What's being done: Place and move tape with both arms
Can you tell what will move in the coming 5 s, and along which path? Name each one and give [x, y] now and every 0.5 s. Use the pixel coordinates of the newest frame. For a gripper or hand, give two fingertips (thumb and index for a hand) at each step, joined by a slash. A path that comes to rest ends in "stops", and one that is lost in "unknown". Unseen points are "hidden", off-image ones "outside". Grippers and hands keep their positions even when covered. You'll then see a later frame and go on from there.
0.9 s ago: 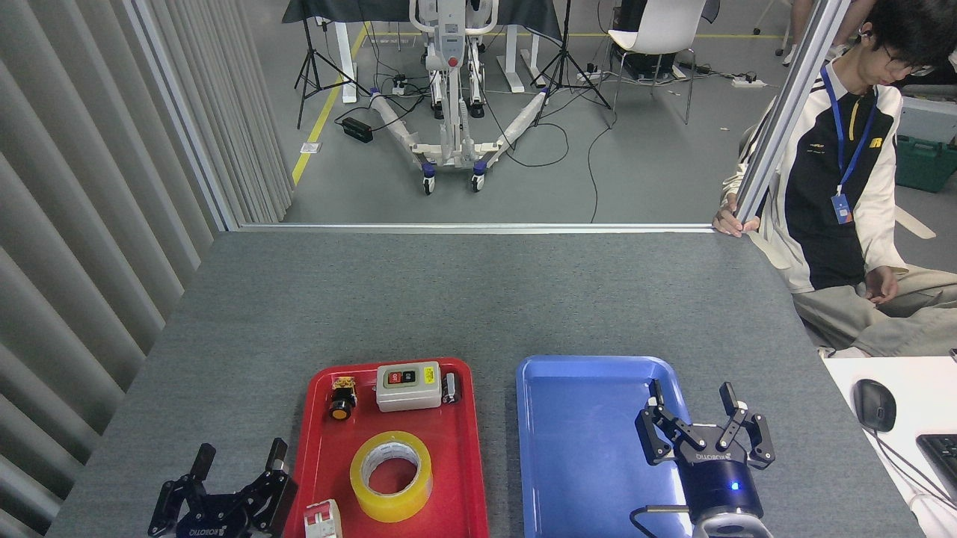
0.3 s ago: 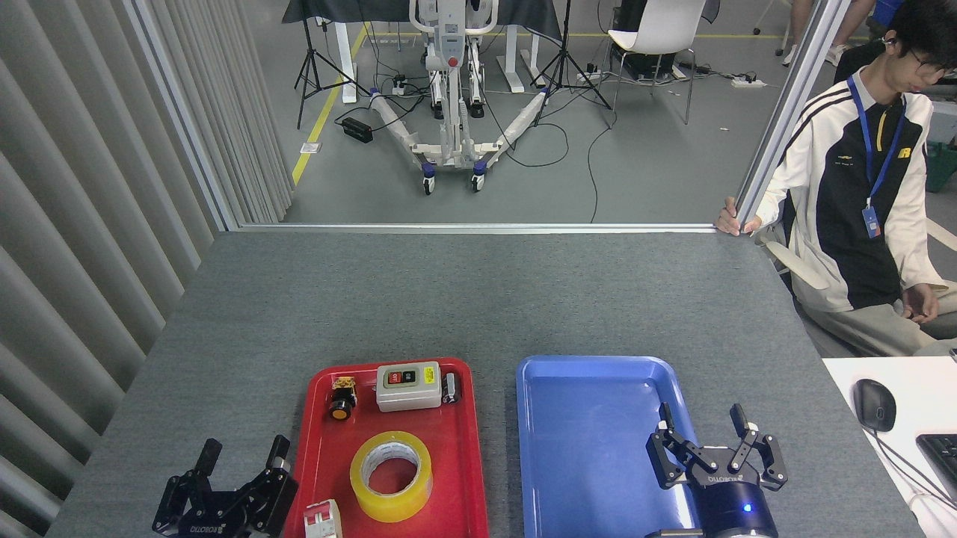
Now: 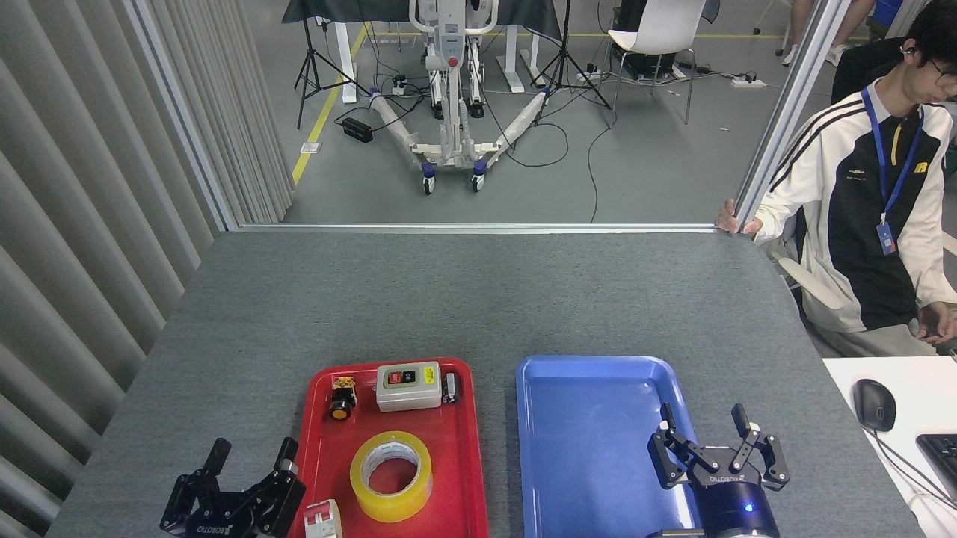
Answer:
yellow tape roll: [392, 477] [392, 477] [392, 477] [392, 477] [392, 477] [392, 477] [388, 475] [393, 475] [458, 430] [518, 406] [558, 423]
human hand on the left: [730, 200]/[731, 230] [730, 206]/[727, 229] [942, 309]/[950, 336] [931, 322]/[940, 346] [926, 326]/[936, 348] [925, 323]/[936, 347] [923, 323]/[933, 347] [914, 326]/[924, 348] stops
robot's left gripper: [228, 437]/[291, 437] [230, 437]/[292, 438] [224, 435]/[288, 437] [278, 402]/[336, 413] [323, 411]/[376, 429] [325, 427]/[370, 443] [337, 441]/[370, 453] [365, 453]/[365, 453] [433, 414]/[433, 414] [508, 375]/[508, 375] [540, 404]/[540, 404]
robot's right gripper: [731, 407]/[665, 407] [732, 404]/[666, 404] [733, 398]/[666, 397] [732, 397]/[665, 397] [731, 392]/[664, 392] [732, 391]/[666, 392] [738, 389]/[671, 390] [737, 392]/[670, 393] [735, 396]/[669, 397] [728, 398]/[663, 414] [653, 438]/[605, 495]

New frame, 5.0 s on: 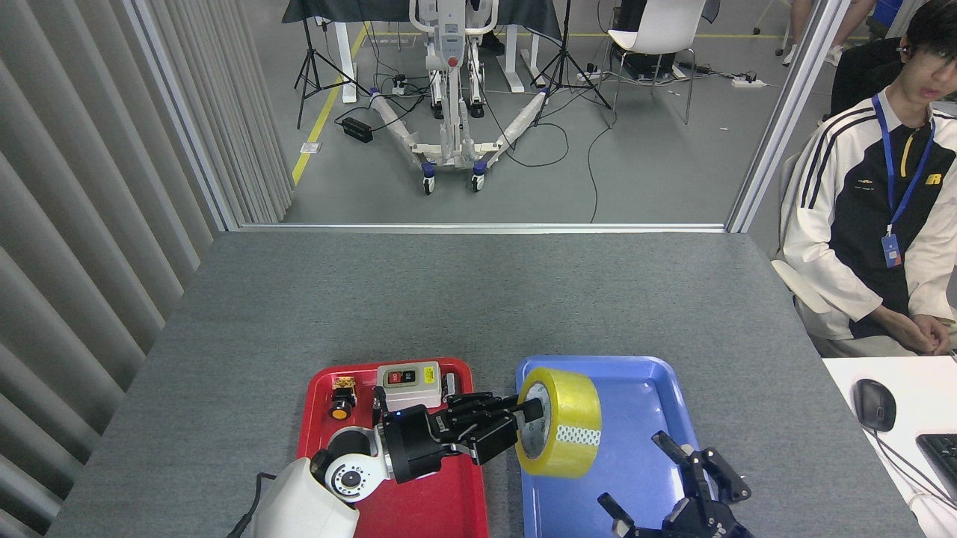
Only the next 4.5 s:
yellow tape roll: [558, 423] [574, 441] [576, 453] [602, 462] [658, 440] [677, 434] [640, 450] [600, 441] stops
robot's left gripper: [540, 404]/[540, 404] [556, 421]/[556, 421] [548, 423]/[563, 444] [467, 355]/[486, 364] [265, 363]/[317, 363] [239, 397]/[307, 399] [240, 396]/[306, 397] [242, 391]/[308, 392] stops
robot's right gripper: [653, 438]/[605, 495] [559, 471]/[539, 503] [552, 492]/[552, 492] [559, 490]/[559, 490] [622, 446]/[622, 447] [642, 445]/[642, 445] [614, 459]/[600, 464] [636, 444]/[586, 457] [691, 383]/[630, 389] [696, 399]/[631, 404]

